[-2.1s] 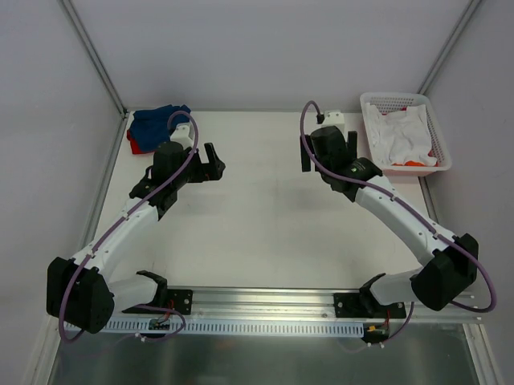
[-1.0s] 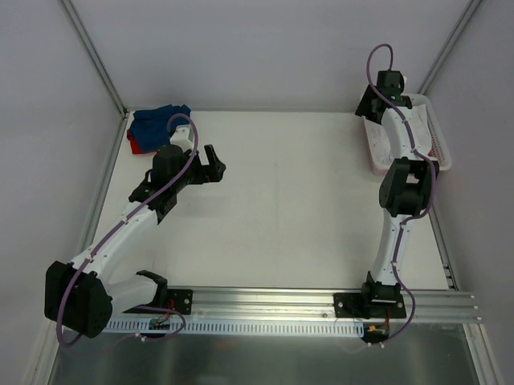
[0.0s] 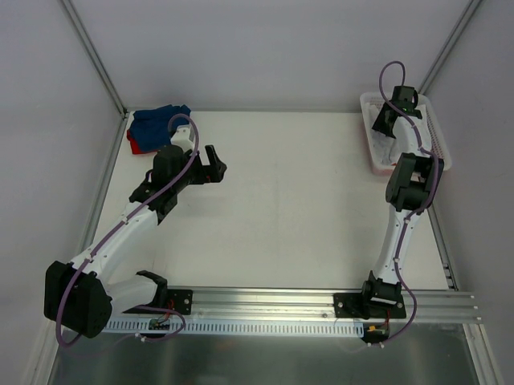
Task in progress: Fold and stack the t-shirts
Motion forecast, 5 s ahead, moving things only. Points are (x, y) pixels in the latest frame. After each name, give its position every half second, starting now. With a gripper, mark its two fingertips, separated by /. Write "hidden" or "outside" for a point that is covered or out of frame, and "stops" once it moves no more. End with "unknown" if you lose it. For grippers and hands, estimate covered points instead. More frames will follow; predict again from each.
white t-shirt: (400, 136) (400, 136) (400, 136) (389, 125) (363, 115) (318, 165) (305, 263) stops
robot's left gripper: (199, 166)/(225, 165) (200, 166)/(226, 166) (200, 167)/(226, 166) (201, 170)/(227, 170) (200, 173)/(226, 173) (198, 174)/(225, 174) (200, 175)/(226, 175) (229, 223)/(251, 226) (254, 228)/(274, 235) (264, 229)/(276, 234) (266, 235)/(276, 240)
robot's right gripper: (378, 130)/(387, 134) (378, 132)/(383, 134) (378, 138)/(378, 138) (383, 122)/(383, 122) (370, 78)/(370, 78) (380, 65)/(404, 63) (339, 93)/(366, 91) (334, 98)/(360, 97) (328, 100)/(352, 100) stops

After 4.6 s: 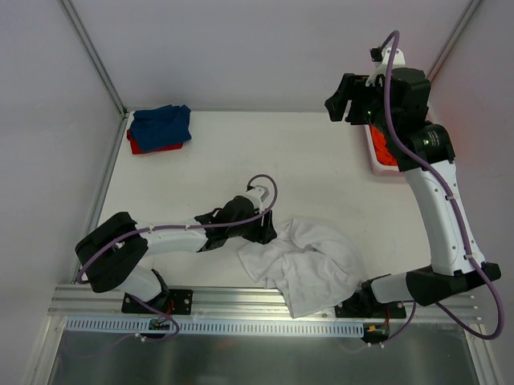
white t-shirt: (305, 263) (305, 263) (304, 261) (297, 249) (289, 236) (285, 217) (283, 201) stops
robot's left gripper: (264, 229)/(276, 234) (266, 236)/(276, 240) (271, 234)/(274, 235) (278, 214)/(279, 215) (266, 171)/(267, 171) (276, 131)/(277, 131) (287, 124)/(291, 125) (252, 156)/(275, 160) (224, 165)/(249, 165) (211, 192)/(236, 189) (205, 209)/(229, 204)
robot's right gripper: (328, 102)/(352, 102) (329, 102)/(353, 102) (328, 107)/(352, 107) (325, 119)/(348, 118) (330, 121)/(353, 121) (332, 125)/(354, 125) (331, 128)/(354, 128) (320, 133)/(339, 134) (276, 168)/(292, 167) (253, 177)/(267, 175) (249, 186)/(262, 178)

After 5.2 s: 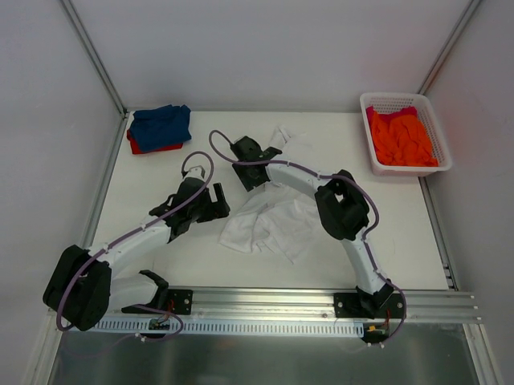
white t-shirt: (283, 201) (283, 201) (283, 201) (283, 201) (283, 201) (283, 201) (283, 201) (284, 200) (282, 189) (290, 166) (289, 153)
robot's left gripper: (204, 212)/(228, 207) (203, 215)/(227, 210) (204, 215)/(227, 210) (203, 224)/(226, 219) (209, 233)/(229, 228) (222, 240)/(226, 239) (223, 239)/(224, 239) (222, 223)/(223, 223) (205, 189)/(206, 188) (177, 150)/(179, 150) (143, 114)/(145, 114)
robot's right gripper: (252, 186)/(265, 178) (253, 180)/(262, 174) (255, 181)/(261, 177) (260, 180)/(260, 179) (262, 178)/(262, 178) (262, 178)/(262, 178) (264, 176)/(264, 176) (278, 136)/(278, 136) (323, 102)/(323, 102) (378, 82)/(378, 82) (438, 82)/(438, 82)

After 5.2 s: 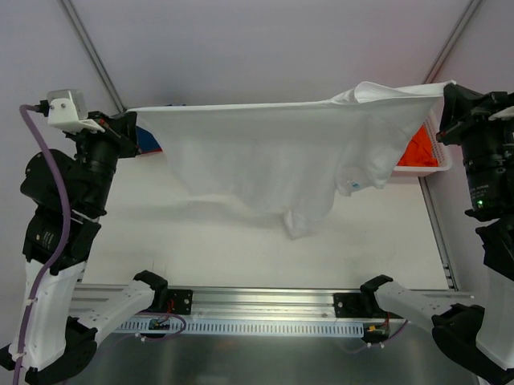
white t-shirt: (288, 150) (277, 168) (291, 188) (294, 210) (296, 218) (289, 218) (286, 215) (283, 212) (281, 207) (281, 204) (279, 201)
robot's left gripper: (130, 110)/(132, 110) (110, 116)/(112, 116) (85, 136)/(86, 137) (121, 141)/(123, 141) (153, 157)/(154, 158) (165, 173)/(166, 173) (169, 181)/(170, 181) (175, 175)/(176, 175) (185, 165)/(186, 164) (190, 155)/(191, 155) (192, 141)/(193, 141)
robot's right gripper: (453, 83)/(453, 83) (465, 92)/(465, 92) outside (489, 130)/(489, 130) (416, 143)/(416, 143) (388, 153)/(388, 153) (359, 143)/(359, 143) (339, 136)/(339, 136) (328, 127)/(328, 127) (324, 118)/(324, 118) (329, 115)/(329, 115)

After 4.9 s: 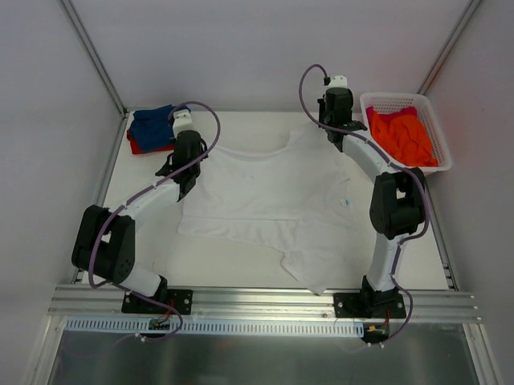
robot's left gripper: (192, 144)/(193, 143) (197, 134)/(198, 134) (200, 134)/(201, 134) (200, 128)/(201, 128) (188, 135)/(212, 130) (185, 149)/(211, 142) (190, 189)/(217, 182) (192, 212)/(218, 203) (190, 227)/(216, 217) (196, 228)/(221, 219) (205, 242)/(231, 233)
robot's right gripper: (328, 115)/(328, 115) (331, 118)/(331, 118) (329, 124)/(329, 124) (329, 123)/(329, 123) (322, 126)/(337, 125) (313, 129)/(330, 129) (309, 147)/(326, 146) (314, 136)/(333, 135) (321, 127)/(341, 127) (327, 122)/(349, 123) (327, 122)/(348, 123)

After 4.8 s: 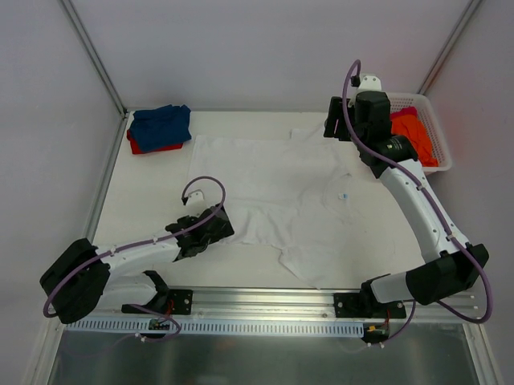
robot's left gripper: (202, 235)/(228, 226) (206, 248)/(232, 238) (195, 240)/(224, 232) (186, 199)/(215, 189) (192, 169)/(219, 164) (184, 157)/(209, 150) (183, 149)/(205, 142) (183, 142)/(205, 134) (184, 140)/(204, 132) (188, 145)/(206, 136) (189, 149)/(205, 140)
robot's right gripper: (327, 122)/(349, 123) (327, 122)/(348, 123) (327, 123)/(347, 124) (320, 132)/(340, 132) (321, 133)/(342, 132) (320, 122)/(336, 121) (323, 122)/(338, 122) (325, 122)/(340, 122) (326, 127)/(340, 128) (326, 128)/(340, 130) (328, 129)/(340, 132)

